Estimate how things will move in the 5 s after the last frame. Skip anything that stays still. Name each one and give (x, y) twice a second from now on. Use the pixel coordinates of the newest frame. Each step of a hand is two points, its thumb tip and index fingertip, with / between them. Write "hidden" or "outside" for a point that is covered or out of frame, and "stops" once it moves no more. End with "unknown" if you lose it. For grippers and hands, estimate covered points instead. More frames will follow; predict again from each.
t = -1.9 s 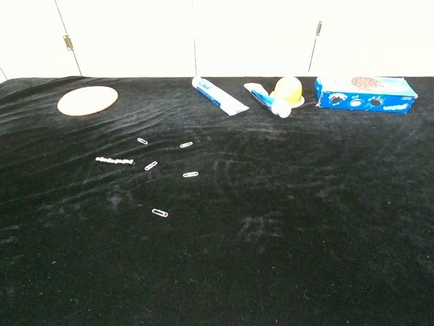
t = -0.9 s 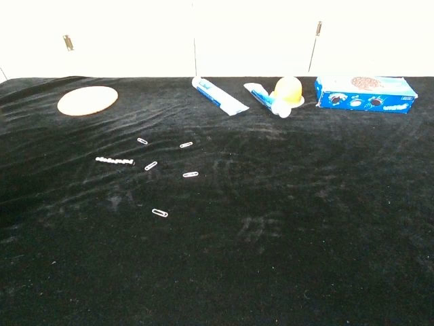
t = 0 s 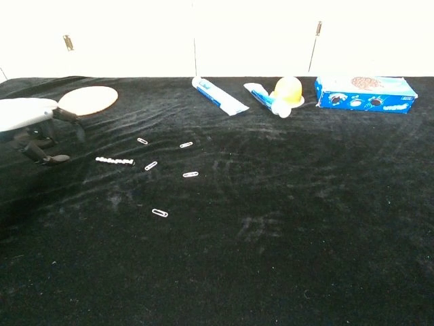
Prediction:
silver beaded magnet stick: (115, 161) (115, 161) (115, 161) (115, 161) (115, 161) (113, 162) (110, 159) (100, 150) (102, 159) (110, 177) (123, 192)
robot hand: (68, 158)/(83, 142) (95, 166)/(108, 153) (103, 166)/(114, 156) (99, 163)/(108, 154) (102, 166)/(108, 158) (102, 165)/(106, 159) (98, 158)/(101, 154) (87, 147)/(89, 143) (89, 154)/(91, 149) (97, 171)/(100, 167) (111, 186)/(114, 181)

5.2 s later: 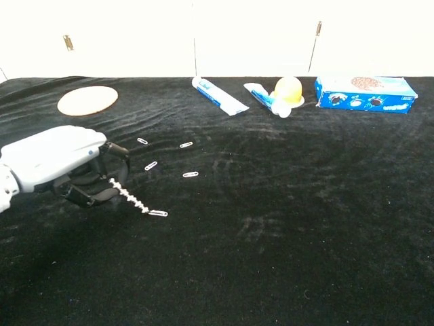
silver beaded magnet stick: (129, 196) (136, 172) (130, 151) (128, 148) (132, 151) (136, 153) (154, 153) (173, 154) (174, 153) (140, 137) (126, 158)
silver paper clip: (159, 213) (160, 183) (151, 162) (146, 158) (148, 161) (152, 163) (170, 163) (188, 163) (189, 160) (157, 145) (140, 170)
silver paper clip: (151, 166) (151, 166) (151, 166) (151, 166) (150, 165) (152, 166) (170, 166) (189, 165) (191, 162) (159, 148) (141, 172)
silver paper clip: (191, 175) (191, 175) (191, 175) (191, 175) (191, 175) (191, 175) (191, 175) (194, 173) (192, 165) (159, 151) (140, 176)
robot hand: (118, 191)/(121, 185) (127, 167)/(130, 162) (122, 146)/(124, 141) (120, 143)/(123, 139) (125, 147)/(128, 142) (129, 149)/(132, 144) (148, 149)/(151, 143) (168, 150)/(171, 144) (168, 150)/(172, 144) (133, 131)/(140, 118) (105, 144)/(123, 91)

